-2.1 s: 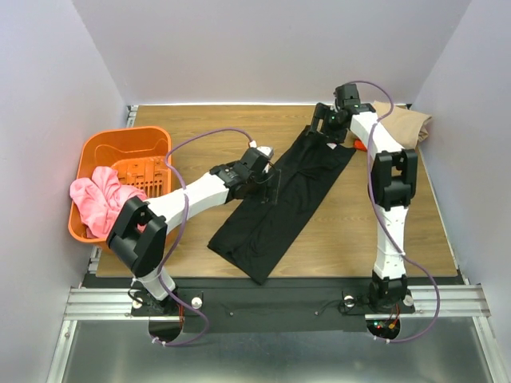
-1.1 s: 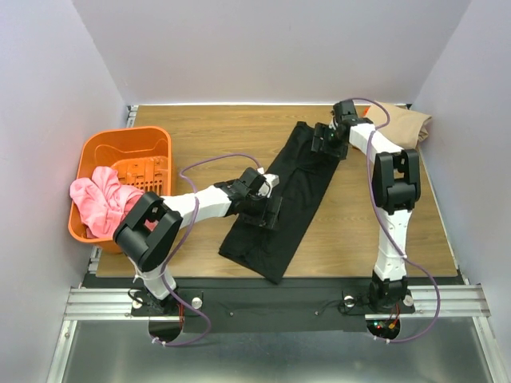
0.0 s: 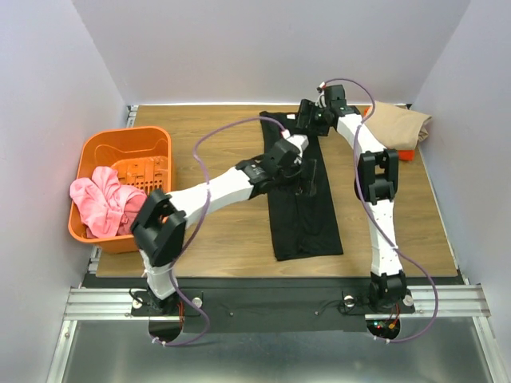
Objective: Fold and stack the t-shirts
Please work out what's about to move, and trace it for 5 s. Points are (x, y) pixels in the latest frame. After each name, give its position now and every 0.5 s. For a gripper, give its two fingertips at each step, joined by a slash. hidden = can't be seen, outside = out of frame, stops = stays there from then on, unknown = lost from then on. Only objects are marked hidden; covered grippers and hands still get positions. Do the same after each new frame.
black t-shirt: (300, 187) (300, 187) (300, 187) (300, 187) (300, 187) (300, 187) (300, 187) (300, 187) (299, 183) (295, 171) (294, 163)
robot's left gripper: (291, 186)/(316, 191) (259, 208)/(285, 213) (263, 246)/(288, 250) (267, 250)/(293, 250) (272, 247)/(298, 247) (270, 250)/(291, 250) (268, 252)/(288, 252) (279, 253)/(282, 253) (279, 250)/(280, 251) (275, 216)/(276, 216) (271, 189)/(271, 189)
robot's right gripper: (290, 128)/(307, 133) (310, 168)/(330, 173) (324, 234)/(345, 243) (327, 236)/(347, 245) (329, 248)/(346, 256) (333, 250)/(340, 253) (334, 250)/(338, 252) (335, 250)/(336, 251) (331, 242)/(331, 242) (324, 213)/(324, 213) (316, 184)/(316, 184)

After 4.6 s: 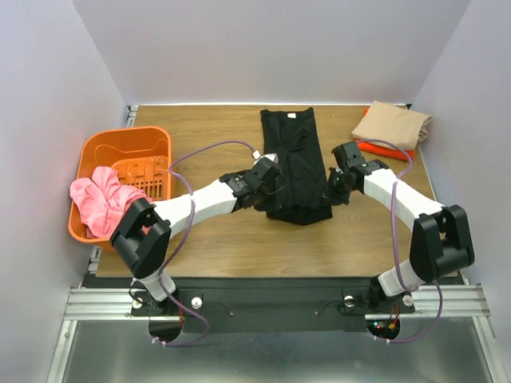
black t-shirt: (295, 168) (294, 161) (294, 156) (293, 154) (293, 153) (293, 153) (293, 153) (293, 165) (293, 183) stops
robot's left gripper: (278, 207)/(279, 207) (269, 181)/(270, 181) (269, 162)/(270, 162) (262, 156)/(274, 153) (254, 155)/(276, 151) (289, 177)/(311, 181) (287, 176)/(309, 183) (283, 192)/(304, 200) (285, 212)/(307, 223) (269, 202)/(295, 209) (279, 209)/(302, 219)
robot's right gripper: (321, 204)/(322, 204) (314, 176)/(315, 176) (313, 155)/(314, 155) (316, 152)/(319, 153) (313, 146)/(328, 151) (301, 159)/(315, 162) (310, 172)/(326, 176) (312, 173)/(327, 176) (306, 184)/(322, 187) (291, 198)/(307, 200) (287, 194)/(302, 195)

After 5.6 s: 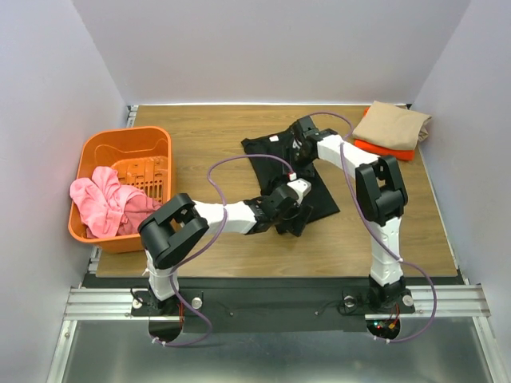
black t-shirt: (291, 180) (285, 178) (282, 179) (282, 179) (280, 179) (279, 179) (279, 179) (279, 179) (280, 180) (280, 183) (280, 185)
robot's left gripper: (284, 215)/(305, 227) (284, 215)/(305, 228) (271, 208)/(294, 219) (270, 178)/(294, 183) (282, 198)/(302, 202) (272, 197)/(294, 202) (257, 185)/(280, 190) (240, 175)/(264, 179) (240, 180)/(265, 179) (251, 214)/(276, 215) (250, 223)/(274, 224)
robot's right gripper: (280, 180)/(295, 181) (276, 148)/(291, 152) (298, 149)/(312, 155) (304, 194)/(318, 199) (303, 195)/(317, 199) (303, 195)/(317, 199) (303, 195)/(317, 200) (303, 195)/(317, 200) (303, 199)/(317, 204) (298, 211)/(313, 215) (312, 218)/(328, 221)

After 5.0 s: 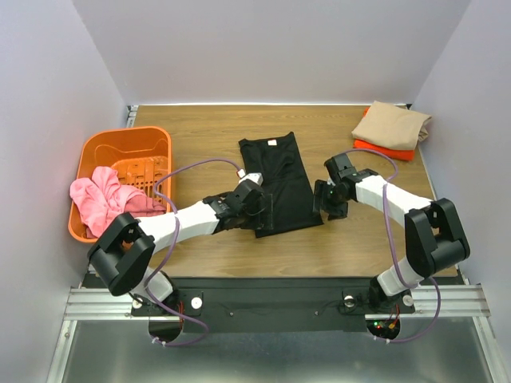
black t-shirt: (280, 185) (280, 185) (280, 185) (280, 185) (281, 187) (283, 195) (289, 210) (292, 214) (294, 211) (292, 207) (290, 203)
robot's left gripper: (250, 223)/(274, 224) (249, 224)/(273, 225) (250, 231)/(270, 232) (255, 231)/(268, 232) (262, 232)/(262, 232) (265, 239)/(265, 239) (273, 246)/(273, 246) (283, 242)/(283, 242) (276, 224)/(276, 224) (266, 214)/(266, 214) (260, 207)/(260, 207)
robot's right gripper: (311, 216)/(327, 220) (316, 223)/(325, 225) (317, 223)/(319, 224) (317, 223)/(319, 224) (317, 225)/(317, 225) (323, 225)/(323, 225) (332, 231)/(332, 231) (333, 212)/(333, 212) (321, 188)/(321, 188) (310, 176)/(310, 176) (303, 167)/(303, 167)

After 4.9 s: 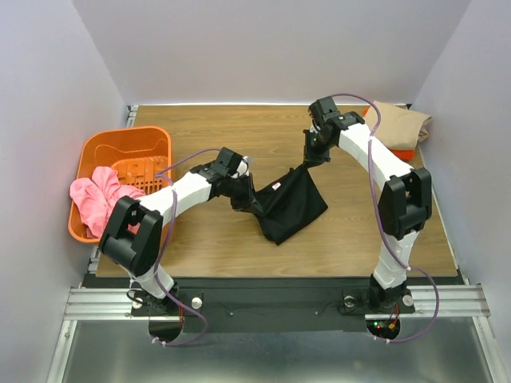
black t-shirt: (291, 204) (287, 201) (283, 198) (283, 197) (283, 197) (283, 197) (282, 199) (278, 205) (281, 202) (297, 178) (328, 136)
robot's left gripper: (263, 211)/(263, 211) (254, 197)/(254, 197) (234, 165)/(258, 158) (234, 195)/(259, 190) (248, 205)/(272, 201) (250, 210)/(273, 206) (254, 208)/(277, 203) (257, 207)/(279, 202) (258, 206)/(280, 201) (243, 197)/(266, 191) (236, 214)/(259, 208)
robot's right gripper: (305, 167)/(305, 167) (300, 165)/(300, 165) (293, 140)/(310, 144) (311, 153)/(326, 158) (306, 176)/(318, 180) (302, 182)/(315, 186) (286, 190)/(298, 191) (278, 200)/(288, 200) (280, 205)/(281, 205) (307, 171)/(308, 171) (331, 128)/(333, 128)

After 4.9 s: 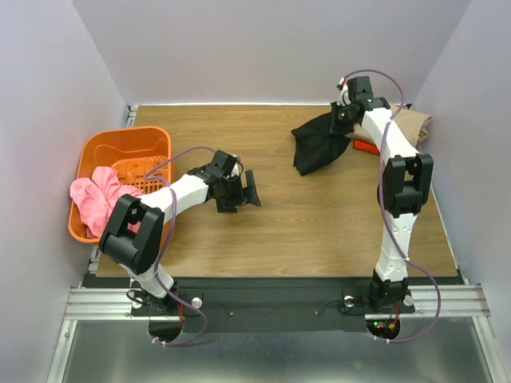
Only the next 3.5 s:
black t-shirt: (320, 142) (360, 111) (386, 113) (386, 119) (388, 122) (389, 124) (392, 124) (396, 123)
robot's left gripper: (238, 210)/(261, 204) (234, 217)/(257, 211) (233, 218)/(256, 211) (231, 221)/(255, 214) (229, 222)/(253, 215) (229, 214)/(253, 207) (223, 197)/(248, 189) (218, 190)/(243, 182)
robot's right gripper: (326, 134)/(327, 134) (364, 103)/(365, 103) (392, 105)/(394, 106) (401, 111)/(403, 112) (400, 128)/(407, 131) (403, 114)/(426, 125) (402, 111)/(428, 124) (324, 176)/(348, 181)

